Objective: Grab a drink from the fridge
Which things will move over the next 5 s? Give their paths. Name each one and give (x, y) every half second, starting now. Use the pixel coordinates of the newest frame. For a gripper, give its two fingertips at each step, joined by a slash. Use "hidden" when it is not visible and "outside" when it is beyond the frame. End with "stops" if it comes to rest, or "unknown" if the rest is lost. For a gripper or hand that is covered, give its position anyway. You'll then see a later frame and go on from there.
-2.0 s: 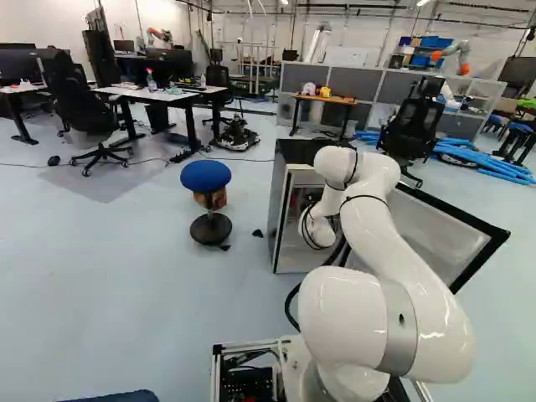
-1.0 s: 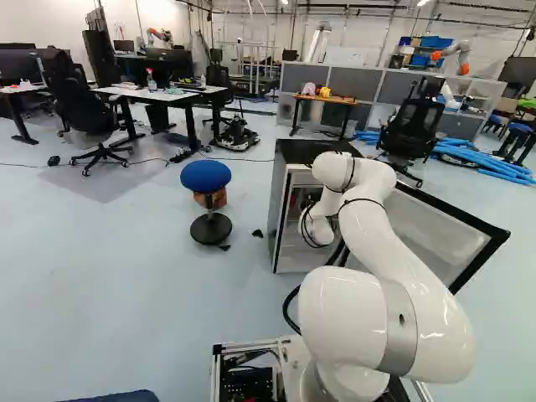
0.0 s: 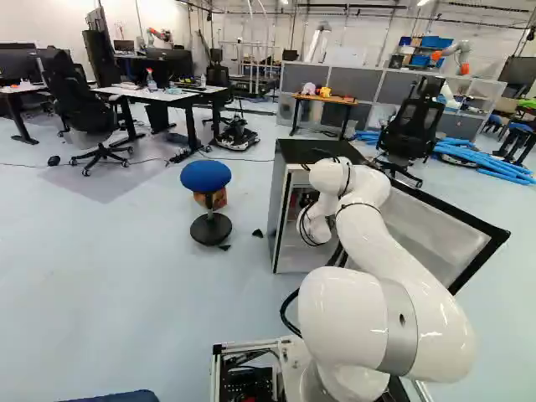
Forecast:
robot's right gripper: (303, 197)/(317, 199) (303, 196)/(317, 197) (306, 196)/(313, 196) (307, 198)/(315, 199) (309, 202)/(317, 203) (312, 202)/(320, 204) (314, 203)/(324, 204) (317, 204)/(327, 205) (320, 201)/(330, 203) (322, 198)/(333, 200) (324, 197)/(336, 199)

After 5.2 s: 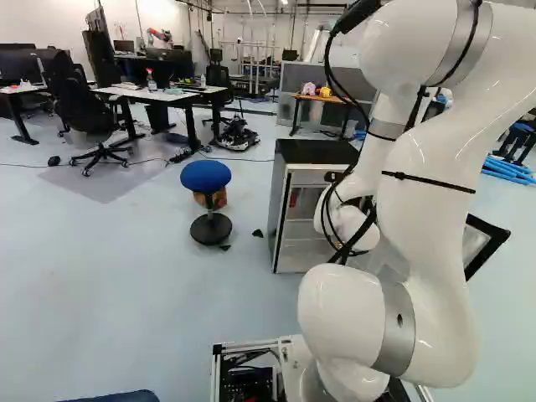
robot's right gripper: (325, 195)/(336, 197) (327, 188)/(339, 190) (328, 184)/(340, 185) (328, 181)/(340, 182) (328, 177)/(340, 179) (328, 173)/(340, 174) (327, 168)/(339, 170) (326, 163)/(338, 164) (324, 157)/(336, 158) (322, 150)/(334, 150) (319, 146)/(330, 146)

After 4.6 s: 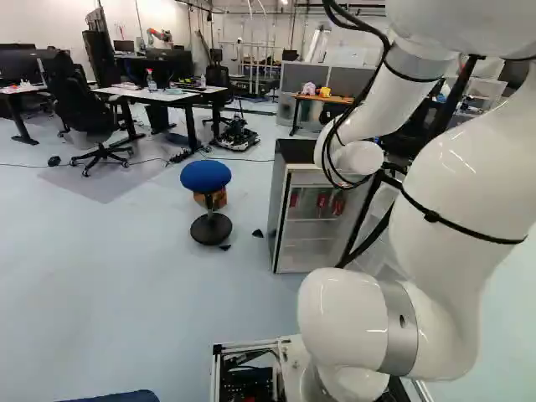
robot's right gripper: (322, 148)/(333, 149) (318, 145)/(329, 146) (315, 146)/(326, 147) (314, 146)/(324, 147) (313, 144)/(323, 145) (311, 141)/(321, 142) (309, 139)/(319, 140) (307, 137)/(317, 137) (306, 133)/(316, 133) (306, 136)/(315, 137) (305, 140)/(314, 141)

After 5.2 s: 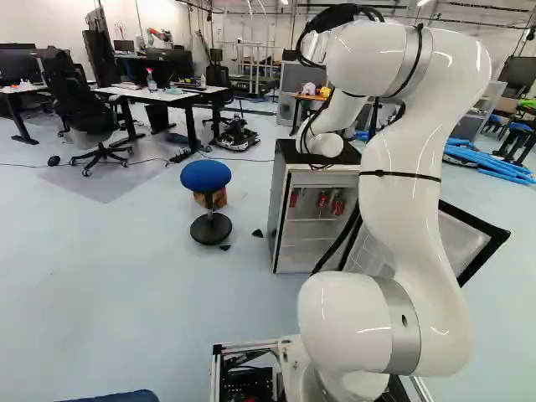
robot's right gripper: (305, 140)/(314, 141) (305, 141)/(314, 142) (298, 142)/(324, 143) (303, 143)/(331, 145) (314, 139)/(344, 142) (326, 145)/(358, 148) (340, 150)/(373, 155) (353, 155)/(389, 162) (366, 159)/(403, 167) (378, 162)/(418, 172) (388, 167)/(428, 181)

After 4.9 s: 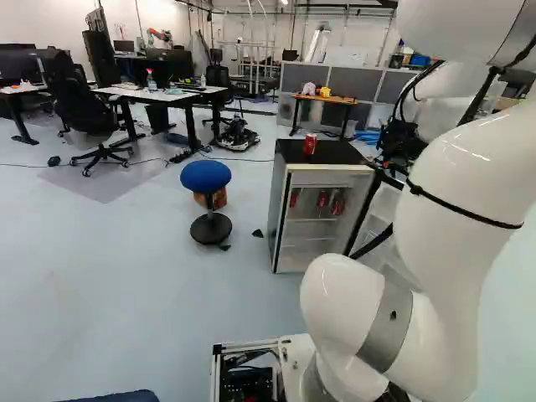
robot's right gripper: (386, 166)/(426, 179) (397, 169)/(436, 186) (410, 170)/(450, 187) (421, 171)/(462, 188) (428, 173)/(469, 191) (430, 179)/(470, 197) (429, 190)/(468, 209) (428, 199)/(465, 219) (426, 202)/(464, 223) (427, 204)/(465, 226) (425, 207)/(464, 230)

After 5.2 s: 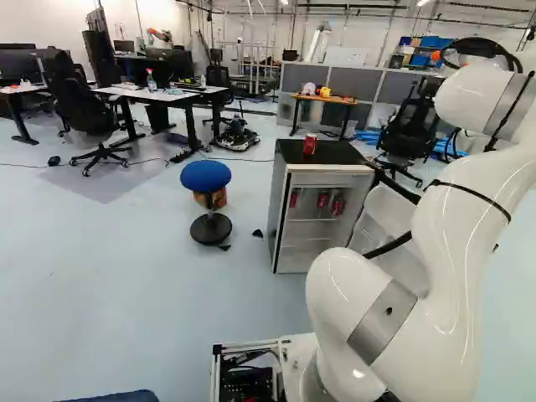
mini fridge door: (412, 254) (401, 256) (389, 258) (377, 258) (364, 258) (354, 256) (345, 253) (337, 249) (330, 244) (326, 239) (324, 235)
robot's right gripper: (422, 209)/(462, 232) (417, 212)/(457, 237) (410, 217)/(451, 242) (401, 221)/(443, 247) (390, 223)/(432, 250) (377, 225)/(419, 251) (362, 225)/(404, 250) (345, 223)/(386, 244) (331, 218)/(370, 235) (320, 212)/(357, 225) (311, 205)/(346, 216)

